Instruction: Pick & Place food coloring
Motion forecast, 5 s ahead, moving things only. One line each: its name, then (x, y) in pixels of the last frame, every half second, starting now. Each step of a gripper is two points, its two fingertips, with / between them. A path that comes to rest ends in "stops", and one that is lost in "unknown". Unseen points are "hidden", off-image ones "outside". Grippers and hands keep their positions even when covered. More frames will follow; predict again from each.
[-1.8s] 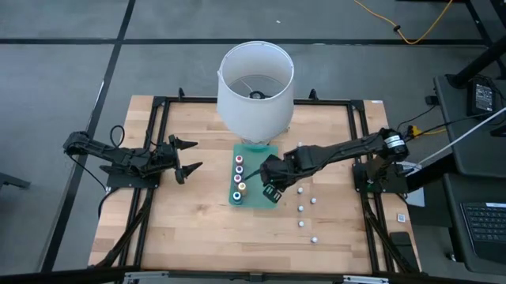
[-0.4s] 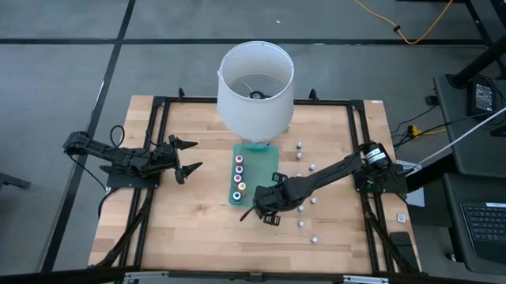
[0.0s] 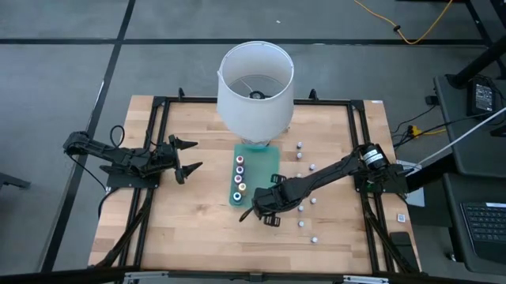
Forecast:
robot's right gripper: (269, 204)/(270, 200) (269, 205)/(271, 197) (268, 206)/(270, 195) (266, 200)/(270, 187) (275, 174)/(282, 165) (293, 161)/(301, 154) (297, 146)/(306, 141) (296, 148)/(304, 143) (296, 148)/(302, 144) (298, 146)/(300, 145) (302, 144)/(305, 142)

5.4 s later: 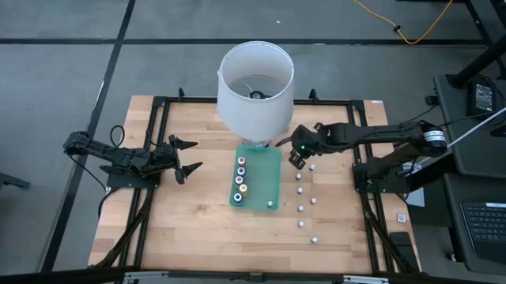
robot's right gripper: (297, 148)/(299, 146) (276, 170)/(277, 167) (260, 193)/(261, 189) (257, 206)/(257, 202) (254, 207)/(253, 203) (254, 204)/(254, 201) (253, 202)/(253, 199) (253, 196)/(253, 192) (252, 199)/(252, 195) (256, 201)/(256, 197) (256, 202)/(256, 196)

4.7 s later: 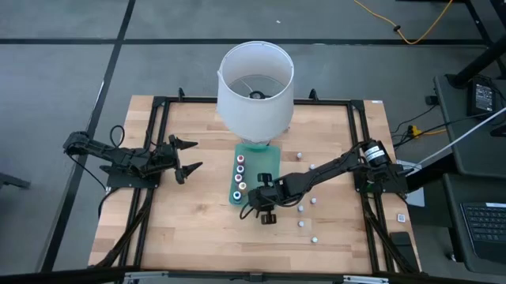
robot's right gripper: (256, 204)/(256, 198) (256, 200)/(256, 193) (261, 184)/(263, 176) (283, 166)/(292, 155) (298, 154)/(309, 148) (294, 155)/(303, 149) (293, 160)/(302, 154) (297, 157)/(300, 155) (298, 155)/(301, 152) (292, 153)/(294, 150) (280, 166)/(281, 163)

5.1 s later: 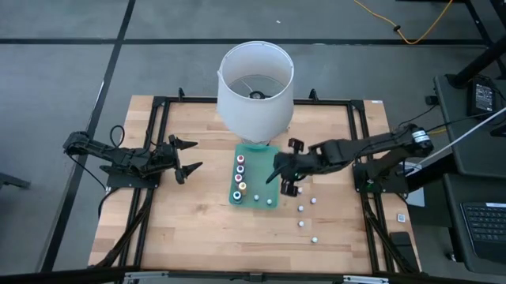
robot's right gripper: (277, 171)/(278, 167) (265, 187)/(265, 183) (261, 194)/(261, 191) (264, 196)/(264, 192) (264, 200)/(264, 196) (263, 201)/(263, 197) (264, 202)/(264, 197) (262, 203)/(262, 194) (264, 188)/(267, 174) (283, 172)/(291, 161) (305, 164)/(316, 157)

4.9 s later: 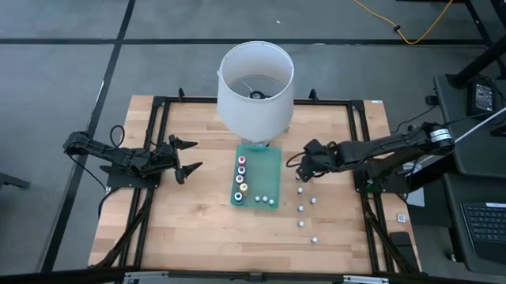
robot's right gripper: (302, 164)/(313, 156) (307, 168)/(318, 161) (306, 171)/(316, 164) (308, 170)/(313, 166) (312, 164)/(314, 162) (298, 160)/(300, 157) (267, 175)/(268, 171) (268, 187)/(269, 184) (271, 190)/(272, 186) stops

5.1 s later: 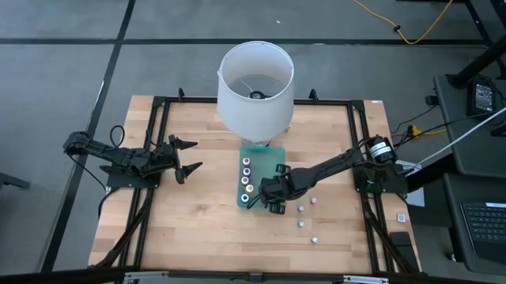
robot's right gripper: (273, 193)/(274, 187) (269, 191)/(270, 184) (269, 183)/(271, 175) (280, 174)/(290, 164) (295, 177)/(304, 167) (294, 180)/(304, 170) (295, 180)/(301, 172) (297, 177)/(299, 175) (300, 171)/(301, 168) (276, 173)/(277, 170) (264, 189)/(264, 186)

